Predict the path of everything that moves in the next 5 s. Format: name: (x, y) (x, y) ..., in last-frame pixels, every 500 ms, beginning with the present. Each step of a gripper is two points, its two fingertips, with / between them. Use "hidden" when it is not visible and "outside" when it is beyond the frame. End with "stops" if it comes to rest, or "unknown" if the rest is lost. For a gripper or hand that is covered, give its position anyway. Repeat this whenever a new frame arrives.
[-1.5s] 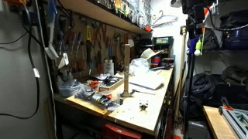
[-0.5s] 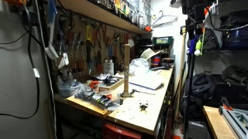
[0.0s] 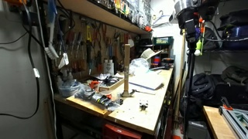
small silver metal block: (144, 105) (144, 105) (144, 105) (144, 105) (144, 105) (144, 105) (144, 105) (144, 105) (144, 105) (144, 104) (148, 99)
gripper: (192, 53)/(194, 49) (182, 68)/(175, 64) (177, 71)/(171, 69) (177, 71)/(170, 69) (172, 75)/(159, 71) (166, 84)/(151, 82) (167, 96)/(150, 95) (162, 99)/(145, 98) (155, 100)/(137, 98) (151, 105)/(138, 104) (150, 103)/(141, 103)

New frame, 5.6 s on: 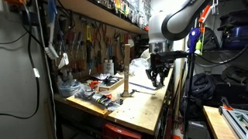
small silver metal block: (157, 85) (155, 70) (153, 68) (138, 60) (124, 58) (116, 65) (113, 67) (112, 72) (112, 76) (111, 79) (110, 80)
gripper: (161, 85)/(155, 87) (156, 70)/(151, 71) (155, 69)/(150, 69) (142, 60)/(136, 60) (129, 58)/(123, 57) (119, 66)/(113, 65) (116, 70)/(110, 68) (115, 74)/(110, 73) (115, 81)/(110, 80) (115, 83)/(109, 81) (113, 82)/(107, 81)

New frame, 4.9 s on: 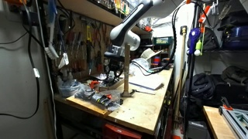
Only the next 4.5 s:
gripper: (113, 82)/(108, 81) (112, 83)/(106, 81) (111, 82)/(105, 81) (111, 84)/(104, 82) (112, 77)/(100, 74) (115, 72)/(103, 69) (126, 69)/(116, 68) (143, 65)/(135, 65) (160, 59)/(154, 61) (165, 57)/(159, 59)

